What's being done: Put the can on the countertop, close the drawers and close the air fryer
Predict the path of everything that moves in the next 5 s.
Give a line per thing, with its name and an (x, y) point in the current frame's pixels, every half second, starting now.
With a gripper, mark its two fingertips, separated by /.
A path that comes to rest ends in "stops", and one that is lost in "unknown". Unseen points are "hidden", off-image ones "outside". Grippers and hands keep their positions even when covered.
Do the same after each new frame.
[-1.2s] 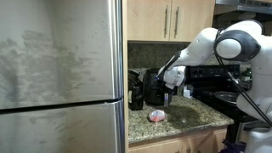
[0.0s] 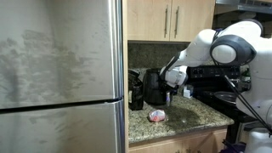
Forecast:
gripper: (162, 95)/(170, 94) (169, 88)/(178, 89) (166, 91)/(174, 93) (172, 96)/(181, 97) (175, 99)/(185, 100) (175, 94)/(185, 94) (173, 95)/(183, 95) (173, 88)/(181, 87) (171, 88)/(179, 88) (171, 95)/(179, 95) (171, 93)/(179, 91)

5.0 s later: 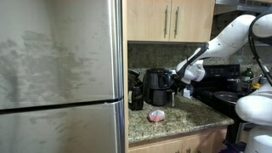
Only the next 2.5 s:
gripper: (171, 93)/(179, 91) (166, 93)/(172, 92) (166, 91)/(171, 89) (168, 93)/(174, 92) (169, 95)/(175, 94) (162, 91)/(167, 90)

